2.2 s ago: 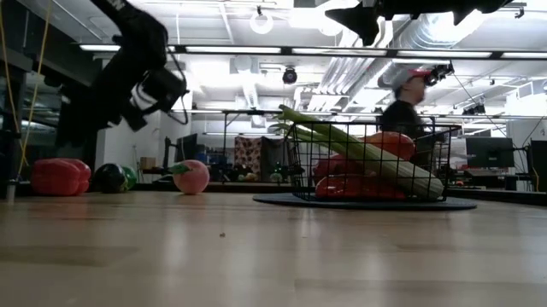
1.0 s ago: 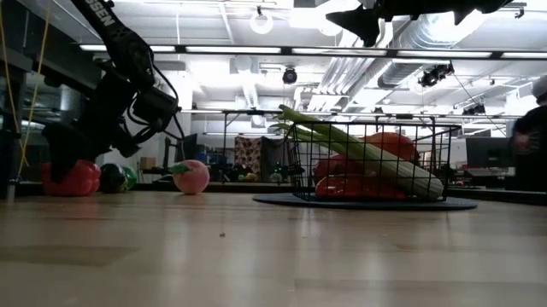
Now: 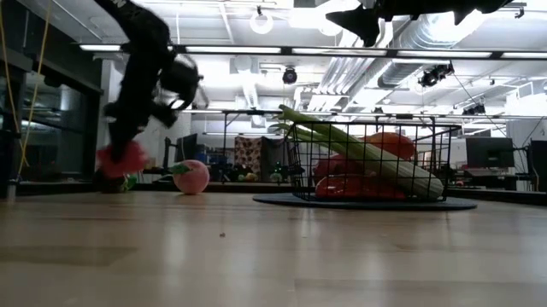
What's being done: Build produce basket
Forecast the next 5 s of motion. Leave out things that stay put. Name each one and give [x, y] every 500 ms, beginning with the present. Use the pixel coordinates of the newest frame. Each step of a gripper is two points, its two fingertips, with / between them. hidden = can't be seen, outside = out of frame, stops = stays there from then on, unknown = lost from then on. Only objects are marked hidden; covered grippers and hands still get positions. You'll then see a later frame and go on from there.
red bell pepper: [121, 159] [209, 68] [211, 39] [213, 9] [213, 9] [213, 9] [213, 9] [223, 13] [249, 22] [264, 27] [264, 28]
robot's left gripper: [122, 157]/[121, 160] [204, 77]/[215, 62] [214, 24]/outside [218, 21]/outside [218, 21]/outside [218, 21]/outside [218, 22]/outside [219, 27]/[221, 1] [259, 40]/[263, 18] [270, 46]/[273, 26] [267, 49]/[272, 29]
robot's right gripper: outside/[325, 16] outside/[325, 20] outside/[325, 20] outside/[325, 21] outside/[325, 21] outside/[325, 21] outside/[325, 21] outside/[325, 22] [292, 3]/[291, 33] outside/[274, 28] outside/[275, 29]

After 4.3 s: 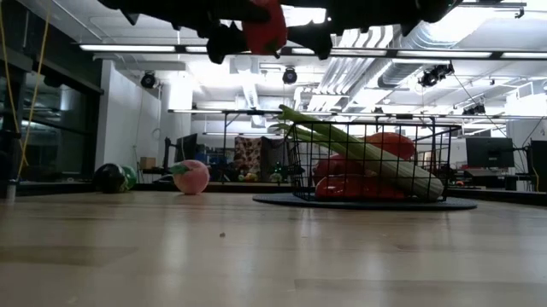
red bell pepper: [264, 26] [264, 28] [263, 29] [263, 27] [263, 26] [276, 34] [279, 38] [284, 37] [312, 34] [343, 43] [346, 31]
robot's left gripper: [269, 46]/[273, 25] [269, 46]/[273, 25] [267, 48]/[271, 28] [266, 51]/[271, 28] [264, 44]/[270, 18] [279, 55]/[285, 30] [281, 58]/[288, 35] [275, 61]/[283, 33] [225, 41]/[231, 11] [203, 12]/outside [204, 8]/outside
robot's right gripper: [277, 1]/[276, 32] outside/[274, 28] outside/[274, 25] outside/[274, 26] outside/[274, 26] [278, 4]/[276, 37] [278, 10]/[276, 36] [278, 13]/[276, 35] [311, 7]/[310, 27] [342, 14]/[341, 36] outside/[346, 21]

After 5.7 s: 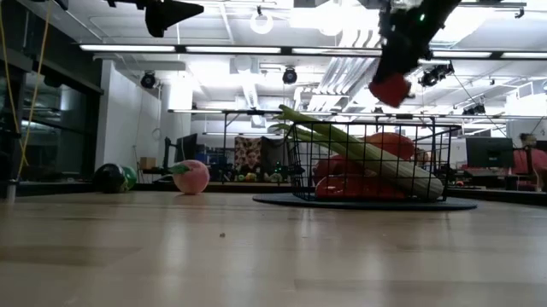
red bell pepper: [390, 88] [388, 127] [386, 147] stops
robot's right gripper: [376, 82]/[385, 84] [378, 139]/[385, 135] [380, 146]/[387, 142] [380, 146]/[387, 142] [379, 147]/[387, 141] [373, 112]/[386, 113] [356, 4]/[357, 42] outside/[364, 15] outside/[364, 18] stops

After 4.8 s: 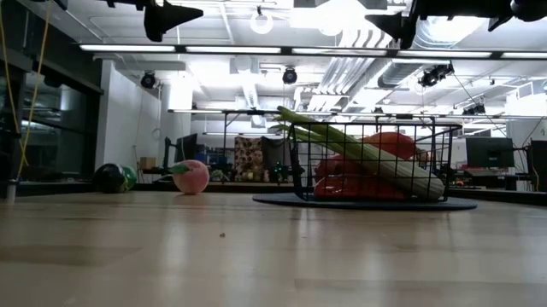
pink peach with leaf: [191, 177] [191, 177] [191, 177] [191, 177] [191, 177] [191, 177] [188, 177] [185, 177] [183, 174] [189, 99] [197, 0]
robot's left gripper: [204, 13]/outside [203, 14]/outside [171, 77]/[195, 64] [178, 150]/[204, 146] [185, 150]/[212, 146] [181, 149]/[209, 146] [181, 152]/[210, 149] [177, 183]/[208, 182] [178, 187]/[207, 186] [204, 124]/[223, 115] outside
robot's right gripper: outside/[363, 16] outside/[363, 21] outside/[363, 28] outside/[363, 30] outside/[363, 30] outside/[363, 30] outside/[363, 35] stops

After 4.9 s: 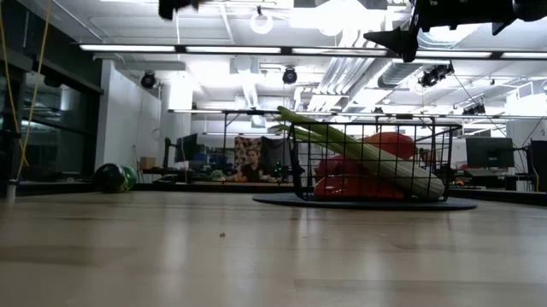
pink peach with leaf: [197, 0] hidden [231, 1] [272, 53] [313, 106] [315, 118] [311, 146] stops
robot's left gripper: outside outside [247, 3]/outside [300, 46]/[316, 33] [313, 116]/[330, 113] [316, 115]/[334, 113] [312, 115]/[334, 114] [306, 85]/[326, 80] [286, 31]/[300, 8] [239, 2]/outside outside
robot's right gripper: outside/[363, 36] outside/[363, 36] outside/[361, 45] outside/[356, 23] stops

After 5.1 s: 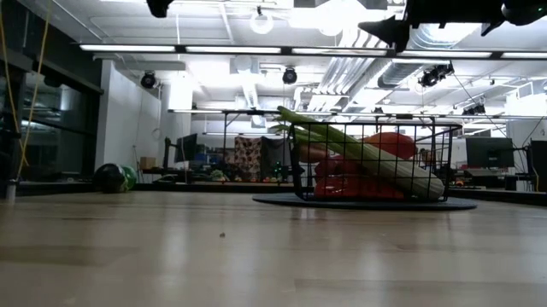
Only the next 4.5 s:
round red fruit: hidden hidden hidden hidden hidden hidden hidden hidden [415, 42] [316, 17]
robot's right gripper: outside/[357, 24] outside/[356, 27] outside/[493, 49] outside outside outside outside outside outside/[468, 61] [299, 7]/[301, 46]

